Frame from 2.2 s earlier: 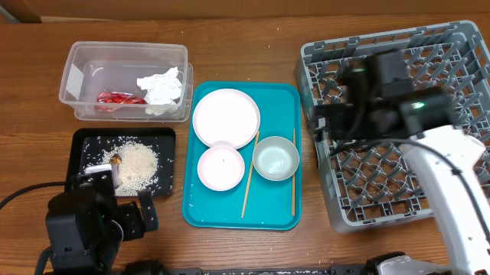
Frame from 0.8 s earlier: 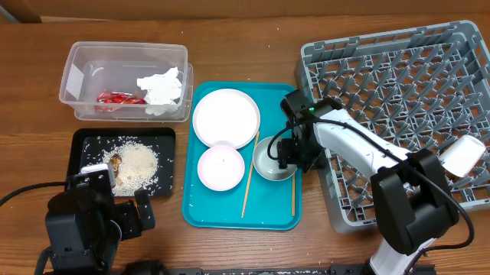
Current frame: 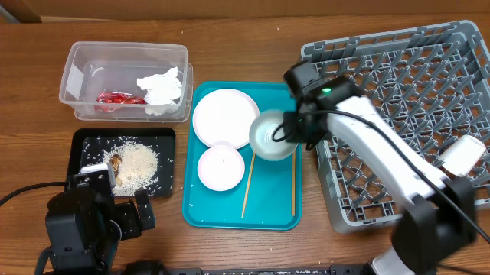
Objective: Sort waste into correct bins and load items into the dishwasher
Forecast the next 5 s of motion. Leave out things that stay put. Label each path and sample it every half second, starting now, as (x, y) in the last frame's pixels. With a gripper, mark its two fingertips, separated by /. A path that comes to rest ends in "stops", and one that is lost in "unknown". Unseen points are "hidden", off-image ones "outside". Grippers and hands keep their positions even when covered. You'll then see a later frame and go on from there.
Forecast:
pale grey bowl: (273, 135) (378, 66) (452, 39) hidden hidden hidden (432, 79) stops
small pink bowl: (220, 168) (220, 168) (220, 168) (220, 168) (220, 168) (220, 168) (220, 168) (220, 168) (223, 169) (231, 167) (267, 136)
robot's right gripper: (300, 133)/(300, 133) (410, 72)/(410, 72) outside outside (455, 88)/(459, 90) (414, 96)/(434, 103) (321, 98)/(347, 103) (247, 156)/(271, 153) (238, 166)/(257, 164) (250, 170)/(250, 169) (289, 124)/(289, 124)

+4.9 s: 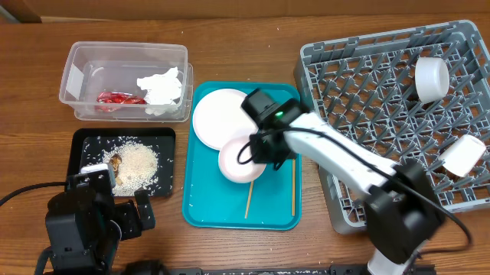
small pink bowl: (242, 160) (337, 70) hidden hidden hidden hidden (370, 99) stops
pale pink plate: (226, 119) (226, 119) (226, 119) (226, 119) (226, 119) (226, 119) (226, 119) (226, 119) (226, 119) (223, 128) (235, 125)
wooden chopstick: (253, 175) (250, 174) (250, 174) (250, 174) (250, 174) (250, 174) (250, 174) (250, 174) (250, 174) (240, 169) (235, 165)
robot's right gripper: (267, 157)/(267, 157) (380, 74)/(380, 74) (423, 77)/(423, 77) (413, 97)/(413, 97) (368, 111)/(390, 114) (317, 83)/(348, 90) (258, 118)/(286, 119) (251, 131)/(266, 131) (251, 133)/(259, 135) (254, 139)/(258, 140) (261, 138)/(261, 138)

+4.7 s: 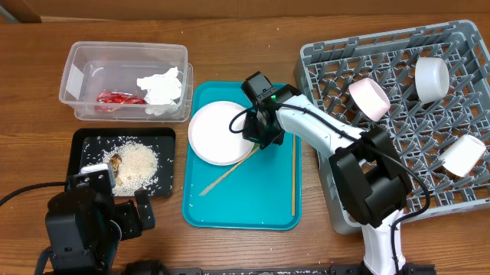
pale pink plate: (222, 133) (244, 120) (337, 44) (336, 60) (335, 75) (334, 88) (335, 92) stops
robot's right gripper: (255, 139)/(256, 139) (280, 119)/(281, 119) (381, 61)/(381, 61) (384, 86)/(384, 86) (374, 95)/(374, 95) (343, 99)/(363, 102) (308, 113)/(331, 116) (278, 170)/(298, 171) (278, 189)/(298, 192) (285, 195)/(297, 196) (287, 197)/(296, 198)

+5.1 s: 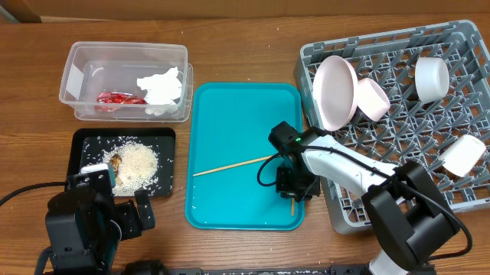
wooden chopstick: (294, 172) (292, 172) (294, 168) (322, 149) (341, 146) (342, 144) (342, 142) (342, 140) hidden hidden hidden
robot's right gripper: (287, 198)/(296, 199) (289, 199)/(290, 199) (297, 195)/(297, 195) (325, 182)/(326, 182) (347, 180)/(347, 180) (345, 176)/(346, 176) (353, 166)/(353, 166) (354, 173)/(355, 173) (344, 179)/(360, 175) (312, 134)/(331, 131) (256, 142)/(274, 148)

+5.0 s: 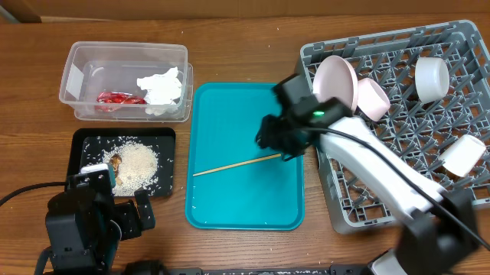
wooden chopstick: (237, 165) (237, 165) (237, 164) (259, 180) (260, 183) (262, 185) (263, 187) (283, 175) (345, 159) hidden hidden
robot's right gripper: (256, 142)/(274, 148) (241, 164)/(258, 170) (252, 154)/(264, 158) (262, 149)/(266, 151) (271, 155)/(275, 155) (265, 174)/(275, 175) (265, 178)/(266, 179) (282, 163)/(283, 163) (335, 136)/(335, 136) (334, 145)/(344, 142) (325, 124)/(342, 122)

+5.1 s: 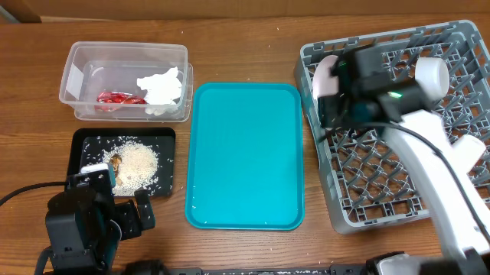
robot's right gripper: (321, 114)/(348, 112) (360, 117)/(400, 126) (366, 162)/(409, 166) (365, 167)/(408, 172) (370, 168)/(414, 173) (363, 165)/(407, 164) (357, 152)/(399, 149) (362, 149)/(405, 146) (358, 152)/(399, 151) stops

